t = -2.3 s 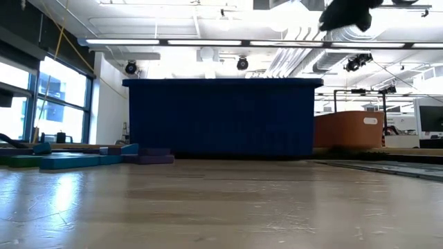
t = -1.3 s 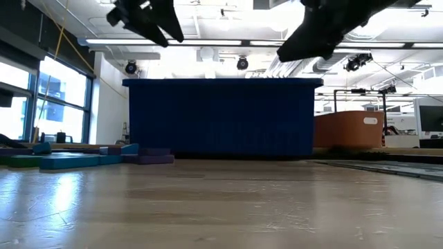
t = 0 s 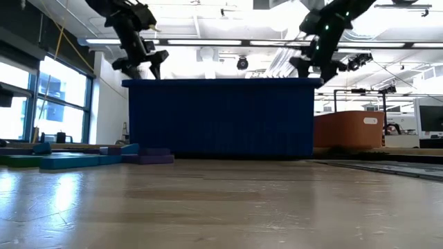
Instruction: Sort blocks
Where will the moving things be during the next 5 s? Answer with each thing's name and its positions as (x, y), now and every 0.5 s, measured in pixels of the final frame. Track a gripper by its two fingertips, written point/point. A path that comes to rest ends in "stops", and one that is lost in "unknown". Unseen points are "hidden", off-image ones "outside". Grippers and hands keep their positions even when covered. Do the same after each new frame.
blue plastic bin: (221, 118) (221, 117) (221, 118) (232, 104) (242, 90) (273, 84) (288, 84) (284, 88) (263, 92) (251, 91) (256, 91)
orange basket: (346, 129) (346, 129) (346, 129) (346, 129) (346, 129) (347, 129) (349, 129) (351, 127) (350, 127) (360, 128) (367, 129)
purple block: (156, 160) (156, 160) (156, 160) (156, 160) (156, 160) (156, 160) (156, 160) (150, 160) (137, 160) stops
purple block: (133, 158) (133, 158) (133, 158) (133, 158) (133, 158) (133, 158) (133, 158) (131, 159) (122, 159) (114, 159) (113, 159)
purple block: (154, 151) (154, 151) (154, 151) (154, 151) (154, 151) (154, 151) (154, 151) (149, 151) (127, 151) (111, 151) (108, 151)
left gripper: (141, 84)/(160, 83) (141, 84)/(160, 83) (133, 93)/(140, 92) (134, 84)/(140, 83) (134, 75)/(141, 73) (156, 83)/(162, 81) (165, 92)/(170, 90) (157, 93)/(163, 91) (137, 84)/(143, 82) (128, 79)/(134, 77) (133, 81)/(139, 80)
right gripper: (299, 84)/(317, 87) (307, 94)/(314, 96) (309, 94)/(315, 95) (323, 84)/(329, 85) (338, 73)/(344, 75) (365, 54)/(372, 55) (376, 47)/(383, 48) (369, 52)/(376, 53) (350, 63)/(357, 64) (341, 67)/(348, 68) (344, 67)/(351, 68)

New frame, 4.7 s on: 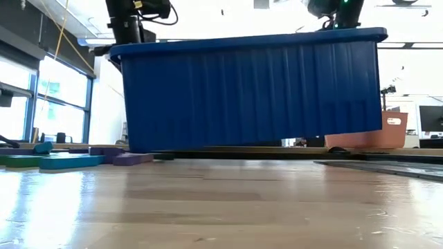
blue plastic bin: (251, 91) (260, 91) (256, 100) (278, 95) (255, 105) (250, 103) (276, 96) (279, 101) (273, 105) (258, 104) (240, 100)
purple block: (133, 160) (135, 159) (130, 144) (145, 159) (130, 161) (126, 161) (126, 161) (126, 161) (125, 161) (121, 161) (119, 161)
purple block: (113, 159) (113, 159) (107, 159) (109, 159) (102, 160) (87, 160) stops
purple block: (108, 151) (108, 151) (107, 151) (107, 151) (101, 151) (78, 151) stops
teal block: (69, 163) (69, 163) (66, 163) (66, 163) (63, 163) (47, 165) stops
left gripper: (127, 79)/(134, 77) (136, 83)/(143, 82) (132, 81)/(138, 79) (150, 90)/(156, 88) (127, 82)/(133, 81) (123, 78)/(129, 76) (148, 79)/(154, 77) (155, 84)/(161, 82) (143, 85)/(150, 83) (122, 78)/(128, 77) (109, 72)/(117, 70)
right gripper: (342, 66)/(349, 67) (346, 68)/(353, 69) (346, 79)/(353, 81) (363, 64)/(370, 65) (347, 84)/(354, 86) (343, 85)/(350, 86) (365, 75)/(372, 76) (367, 79)/(374, 81) (363, 83)/(370, 85) (355, 83)/(362, 84) (345, 77)/(353, 79)

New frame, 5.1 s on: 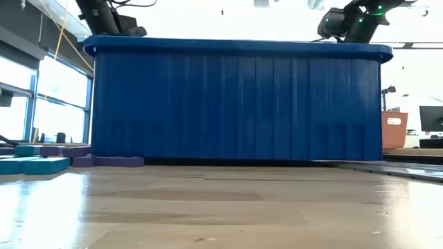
blue plastic bin: (237, 99) (228, 99) stops
gray slotted divider: (405, 168) (405, 168) (405, 168) (405, 168) (390, 172) (370, 177) (346, 188) (344, 190) (323, 191) (310, 192) (308, 192)
purple block: (78, 151) (64, 152) stops
left gripper: (106, 71)/(114, 69) (98, 55)/(124, 52) (136, 21)/(150, 14) outside outside (207, 49)/(217, 36) (209, 50)/(219, 33) (263, 136)/(280, 121) (333, 161)/(377, 126) (336, 157)/(381, 129) (323, 169)/(368, 146)
right gripper: (343, 76)/(352, 77) (320, 58)/(341, 62) (319, 22)/(328, 31) outside outside outside (396, 181)/(431, 163) outside outside outside outside

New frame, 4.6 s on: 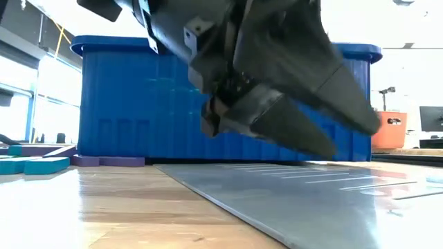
gray slotted divider: (308, 192) (308, 192) (322, 192) (320, 192) (313, 186) (332, 93) (284, 69) (270, 69) (266, 69) (255, 69) (244, 64)
purple block: (122, 162) (122, 162) (122, 162) (121, 162) (121, 162) (120, 162) (120, 162) (116, 161) (115, 161) (114, 161) (109, 162)
left gripper: (334, 155)/(377, 130) (320, 173)/(366, 150) (362, 193)/(426, 169) (376, 198)/(442, 174) (270, 109)/(426, 75) outside outside outside outside outside outside

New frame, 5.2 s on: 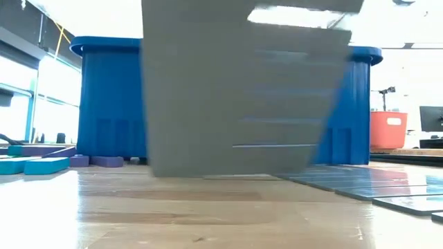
gray slotted divider: (242, 62) (242, 53) (226, 55) (239, 65) (325, 63) (319, 59) (318, 56) (318, 55) (313, 53) (275, 55) (215, 64)
gray slotted divider: (370, 182) (370, 182) (370, 182) (370, 182) (370, 182) (377, 188) (377, 182) stops

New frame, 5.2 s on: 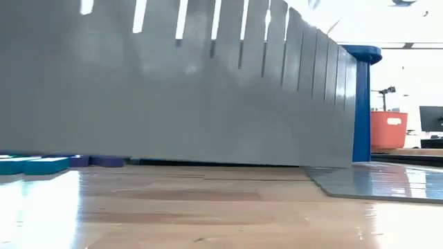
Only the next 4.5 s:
gray slotted divider: (194, 83) (187, 90) (191, 91) (195, 93) (206, 81) (228, 50) (251, 19) (253, 4) (239, 9) (234, 20)
right gripper: outside outside outside outside (368, 43)/(379, 53) outside outside outside outside (320, 5)/(325, 6)

